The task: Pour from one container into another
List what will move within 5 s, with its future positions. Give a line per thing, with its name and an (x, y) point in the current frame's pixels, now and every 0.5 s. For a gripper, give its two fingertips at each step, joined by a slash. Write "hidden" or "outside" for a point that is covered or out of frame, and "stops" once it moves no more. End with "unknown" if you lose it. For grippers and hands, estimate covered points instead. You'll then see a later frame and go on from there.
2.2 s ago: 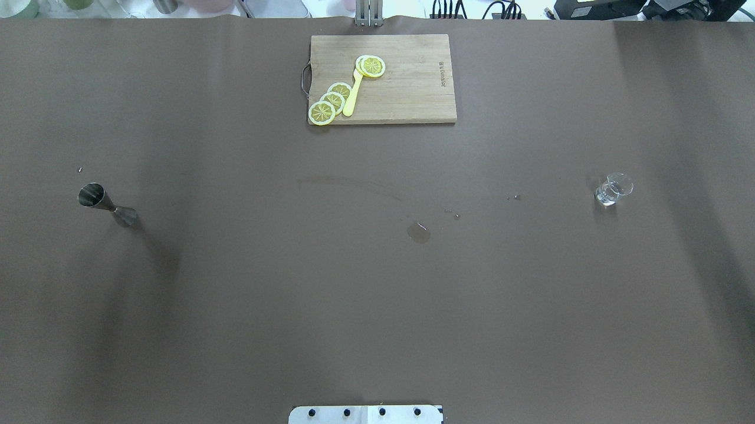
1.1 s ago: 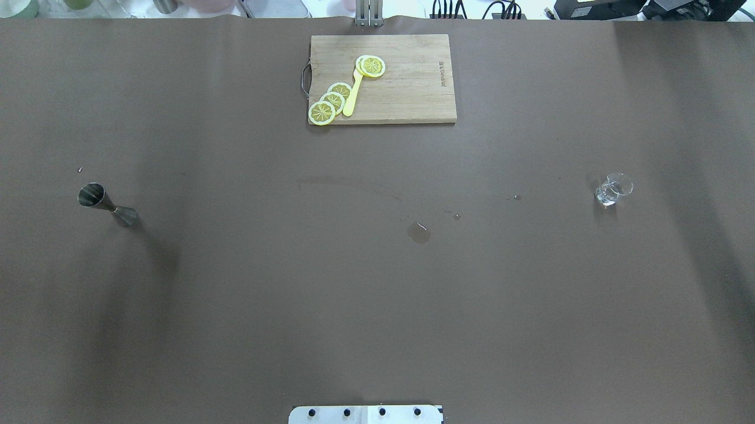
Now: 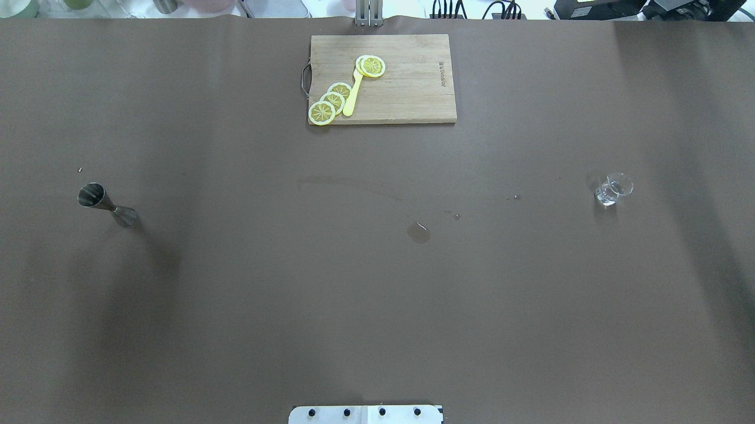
robot's left gripper: outside outside outside outside outside/(36, 100) (17, 111)/(66, 115) (11, 137)/(63, 143) (28, 167)/(79, 174) (51, 195)/(99, 202) (77, 205)/(122, 211) (79, 207)/(122, 213)
robot's right gripper: outside outside outside outside outside outside (750, 154)/outside (740, 176)/outside (718, 193)/(737, 163) (684, 205)/(697, 171) (663, 194)/(677, 159)

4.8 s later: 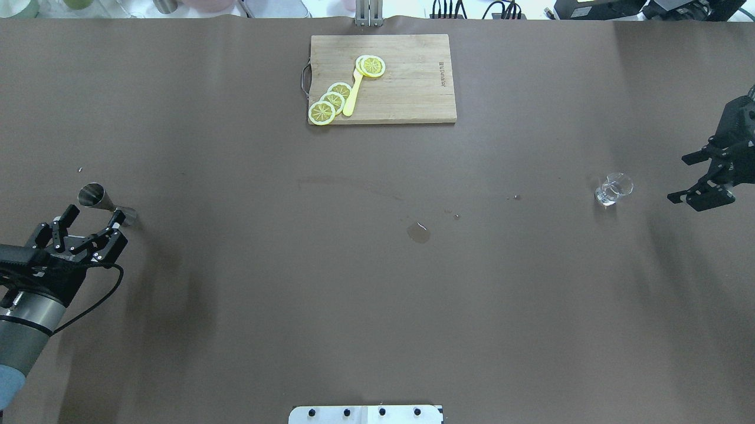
robot's left gripper: (79, 206)/(122, 211) (83, 210)/(125, 215) (82, 211)/(124, 215) (85, 209)/(125, 212) (88, 201)/(128, 203) (92, 195)/(133, 196) (93, 194)/(131, 195) (101, 193)/(126, 193) (102, 194)/(126, 194) (105, 195)/(128, 196) (113, 194)/(122, 194)
robot's right gripper: (671, 199)/(684, 163) (644, 195)/(663, 164) (628, 197)/(653, 173) (615, 209)/(641, 184) (613, 211)/(637, 185) (604, 195)/(630, 169) (604, 190)/(629, 164) (602, 188)/(627, 163) (598, 186)/(623, 161) (594, 191)/(618, 166) (593, 194)/(615, 171)

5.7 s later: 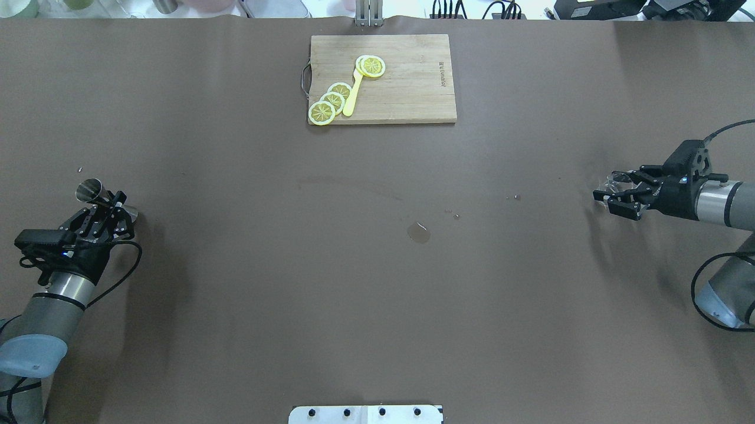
steel jigger: (106, 201) (126, 202) (146, 203) (166, 204) (190, 204) (221, 205) (268, 204) (307, 191) (329, 171) (351, 153) (372, 144)
small clear glass cup: (615, 188) (618, 183) (621, 177) (621, 167) (610, 140) (593, 120) (565, 117) (540, 116) (522, 113) (501, 112) (468, 119)
robot's left gripper: (115, 193)/(124, 193) (129, 194)/(138, 194) (157, 197)/(165, 198) (180, 198)/(189, 201) (198, 193)/(207, 198) (232, 203)/(239, 209) (278, 204)/(284, 212) (315, 198)/(319, 208) (333, 172)/(335, 181) (349, 164)/(350, 173) (369, 155)/(371, 164)
robot's right gripper: (594, 194)/(612, 175) (595, 191)/(607, 178) (597, 188)/(609, 175) (603, 168)/(614, 154) (597, 135)/(607, 118) (574, 128)/(583, 111) (543, 125)/(552, 108) (526, 126)/(535, 108) (509, 125)/(518, 108) (489, 122)/(497, 104) (452, 130)/(462, 111)

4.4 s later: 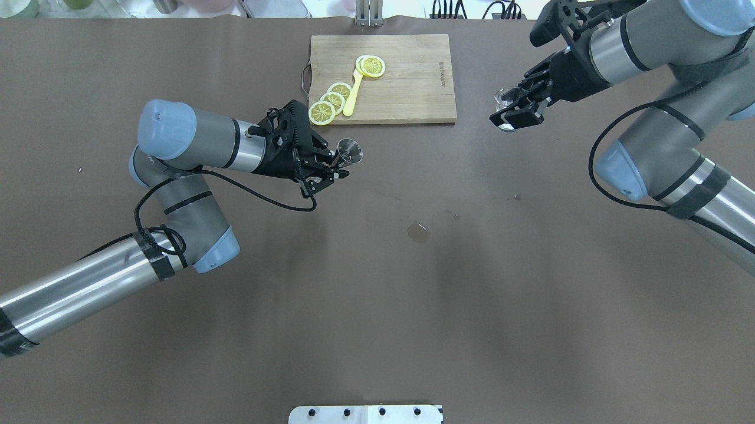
steel jigger: (347, 154) (370, 145) (381, 140) (392, 141) (396, 143) (393, 146) stops
small clear glass cup: (507, 111) (474, 117) (443, 128) (422, 135) (421, 140) (422, 143) (420, 144) (416, 144) (412, 143) stops
robot's left gripper: (345, 165)/(346, 174) (368, 156)/(369, 165) (376, 152)/(378, 161) (389, 152)/(390, 161) (398, 152)/(399, 161) (392, 155)/(393, 165) stops
robot's right gripper: (493, 121)/(502, 103) (458, 128)/(467, 109) (430, 141)/(440, 122) (413, 152)/(422, 131) (411, 157)/(421, 136) (413, 160)/(422, 139) (410, 159)/(418, 138) (405, 158)/(413, 137) stops

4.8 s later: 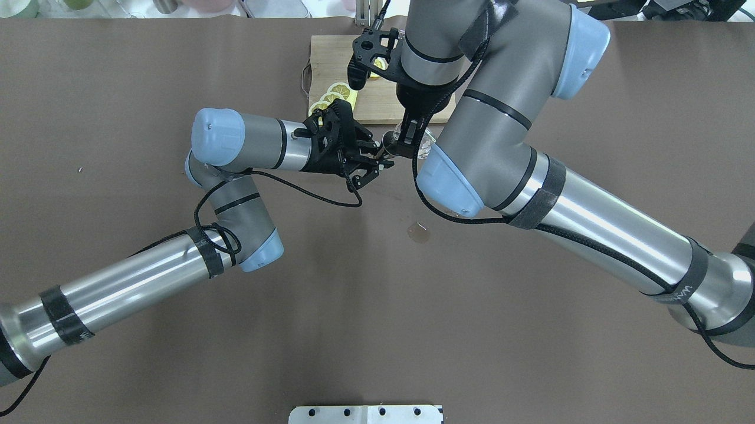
small clear glass cup: (409, 141) (402, 142) hidden hidden hidden hidden hidden hidden hidden hidden (465, 129)
robot's right gripper: (406, 155)/(413, 133) (400, 152)/(408, 130) (404, 153)/(411, 131) (408, 154)/(414, 132) (406, 153)/(412, 131) (409, 154)/(414, 132) (408, 154)/(414, 132) (411, 153)/(416, 131) (422, 157)/(426, 133) (420, 151)/(423, 127) (453, 145)/(456, 120)

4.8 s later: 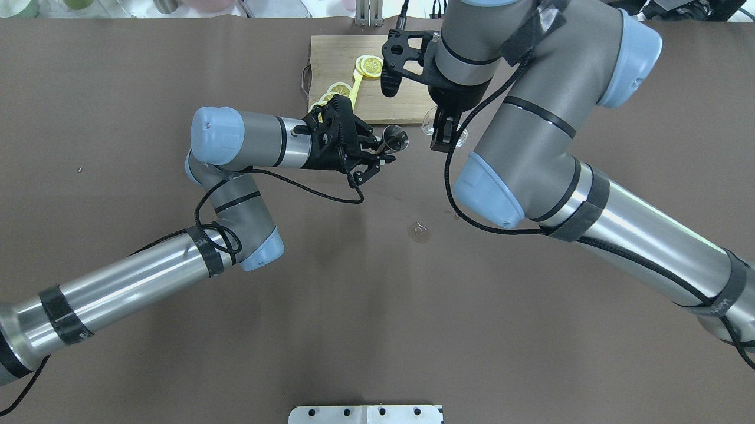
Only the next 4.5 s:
steel jigger: (393, 143) (367, 144) (339, 144) (277, 139) (223, 144) (168, 151) (109, 152) (82, 157) (72, 164) (63, 171)
small clear glass cup: (445, 130) (502, 129) (559, 131) (623, 163) (663, 177) (691, 191) (707, 202) (707, 201) (700, 195) (694, 188)
robot's left gripper: (391, 149)/(393, 159) (385, 147)/(386, 157) (342, 155)/(344, 164) (285, 145)/(289, 154) (232, 145)/(238, 153) (178, 149)/(187, 156) (117, 139)/(127, 143) (75, 160)/(85, 162) (71, 165)/(81, 167) (69, 168)/(79, 169)
robot's right gripper: (437, 147)/(440, 123) (490, 138)/(494, 113) (545, 152)/(551, 128) (605, 179)/(611, 156) (646, 187)/(653, 166) (673, 201)/(680, 180) (689, 210)/(696, 190) (693, 209)/(701, 190) (682, 199)/(690, 181) (662, 190)/(671, 172)

